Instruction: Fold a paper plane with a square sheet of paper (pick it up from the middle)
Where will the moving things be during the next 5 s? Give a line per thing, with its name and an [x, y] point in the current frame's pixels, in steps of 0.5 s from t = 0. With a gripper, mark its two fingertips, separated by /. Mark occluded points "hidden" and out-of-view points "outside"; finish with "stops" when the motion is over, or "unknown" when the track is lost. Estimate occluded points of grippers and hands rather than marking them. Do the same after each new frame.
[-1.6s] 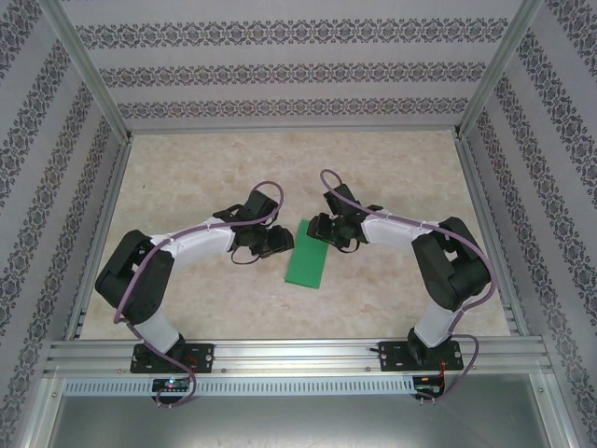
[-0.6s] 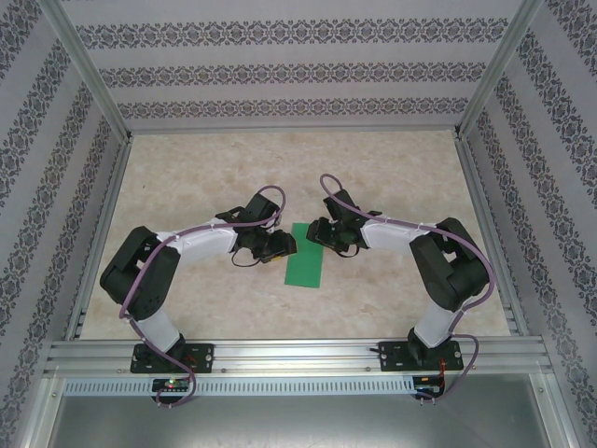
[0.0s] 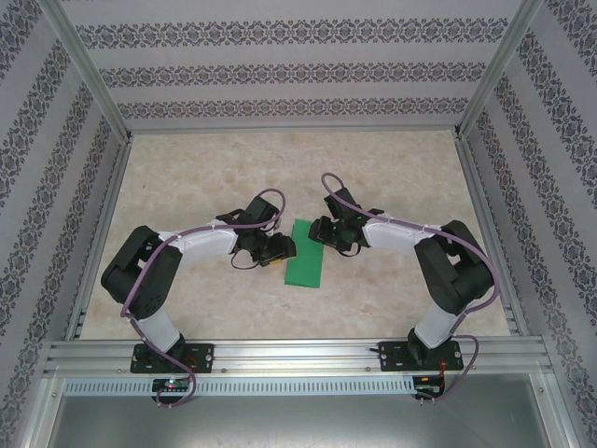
green paper sheet: [305, 253] [305, 253] [305, 253] [306, 252] [306, 252] [306, 251] [306, 251] [306, 250] [303, 249] [299, 247] [292, 246]
robot's left gripper: [280, 260]/[293, 256] [285, 261]/[297, 256] [289, 264]/[299, 259] [295, 261]/[301, 258] [296, 259]/[305, 254] [299, 257]/[308, 252] [300, 256]/[308, 252] [297, 254]/[306, 249] [264, 233]/[277, 224] [263, 237]/[275, 228] [258, 237]/[270, 230]
robot's right gripper: [312, 236]/[326, 242] [310, 235]/[323, 240] [311, 233]/[324, 239] [310, 250]/[323, 252] [301, 279]/[316, 272] [285, 286]/[301, 273] [288, 277]/[297, 270] [295, 271]/[295, 271] [289, 265]/[289, 265] [297, 244]/[297, 244] [290, 230]/[290, 230]

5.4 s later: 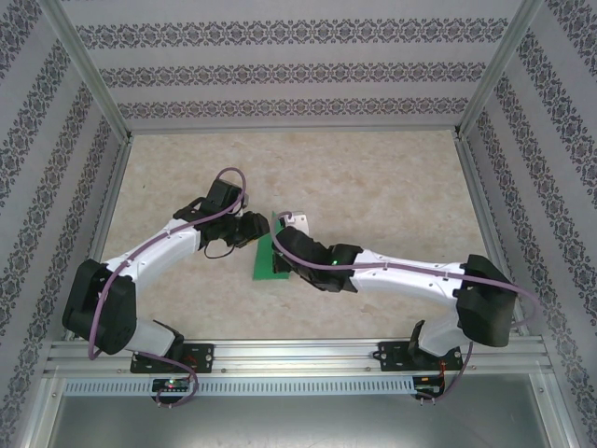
robot's left gripper: [258, 237]/[267, 232] [249, 265]/[253, 263] [254, 264]/[257, 262] [263, 263]/[266, 261] [265, 260]/[268, 258] [266, 261]/[269, 259] [266, 260]/[269, 258] [258, 257]/[263, 253] [248, 253]/[251, 251] [252, 268]/[252, 268] [258, 276]/[258, 275]
robot's right gripper: [278, 249]/[278, 249] [270, 261]/[270, 261] [265, 258]/[265, 258] [265, 266]/[271, 265] [257, 282]/[274, 276] [263, 288]/[276, 281] [271, 281]/[271, 281] [274, 278]/[274, 278] [268, 271]/[268, 271] stops

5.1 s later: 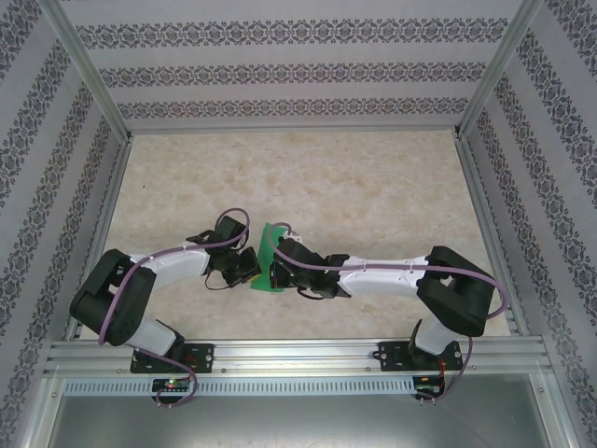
robot's left gripper: [258, 275]/[258, 275] [260, 273]/[260, 273] [260, 272]/[260, 272] [260, 272]/[260, 272] [260, 272]/[260, 272] [260, 272]/[260, 272] [260, 272]/[260, 272] [259, 272]/[260, 272] [260, 258]/[262, 256] [270, 256]/[272, 255] [272, 258]/[274, 257]
robot's right gripper: [273, 273]/[273, 273] [280, 270]/[280, 270] [283, 267]/[283, 267] stops

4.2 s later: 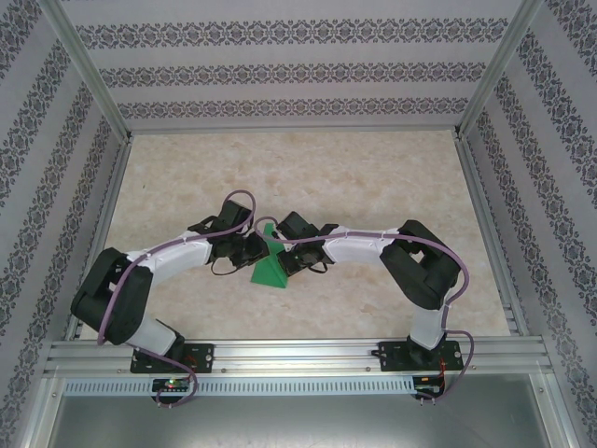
robot's right gripper: [284, 265]/[286, 265] [284, 265]/[285, 265] [284, 265]/[285, 264] [282, 256]/[292, 252] [273, 263]/[274, 263] [272, 276]/[272, 276] [273, 280]/[274, 280] [277, 283]/[279, 283] [281, 289]/[283, 289] [269, 269]/[271, 270] [278, 278]/[280, 279]

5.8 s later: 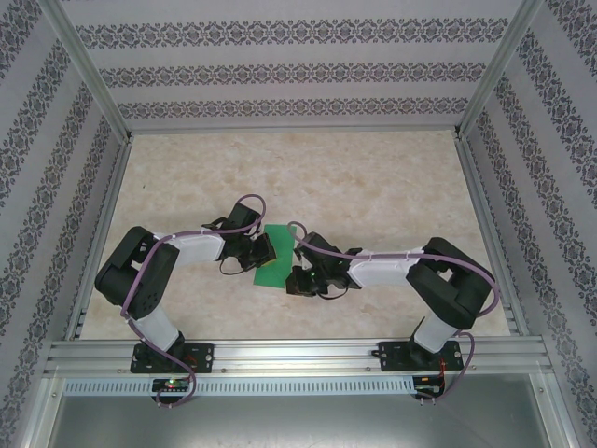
robot's left gripper: [273, 260]/[274, 259] [273, 260]/[274, 259] [275, 255]/[277, 254] [278, 259]/[279, 259] [280, 266]/[281, 265] [272, 260]/[273, 260] [267, 255]/[268, 255] [258, 247]/[259, 247] [255, 235]/[257, 234] [268, 250]/[269, 249] [268, 257]/[269, 256]
robot's right gripper: [287, 292]/[289, 292] [278, 279]/[279, 279] stops

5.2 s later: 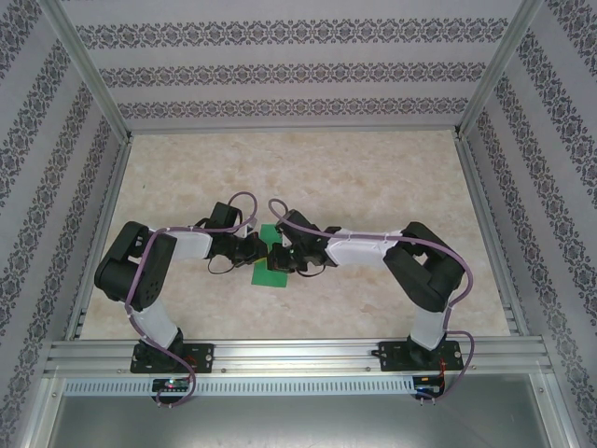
robot's left gripper: [268, 257]/[269, 256] [267, 255]/[268, 255] [267, 255]/[267, 254] [267, 255]/[267, 255] [267, 255]/[267, 255] [267, 254]/[267, 254] [266, 254]/[266, 254] [266, 254]/[266, 254] [268, 255]/[268, 254] [268, 248]/[270, 247] [266, 245]/[268, 244]
robot's right gripper: [269, 268]/[270, 268] [266, 267]/[267, 267] [269, 271]/[269, 271] [280, 285]/[281, 285] [268, 268]/[268, 268] [267, 264]/[267, 265] [269, 267]/[269, 267] [280, 280]/[282, 281] [291, 271]/[298, 274] [295, 262]/[305, 266] [291, 261]/[303, 265]

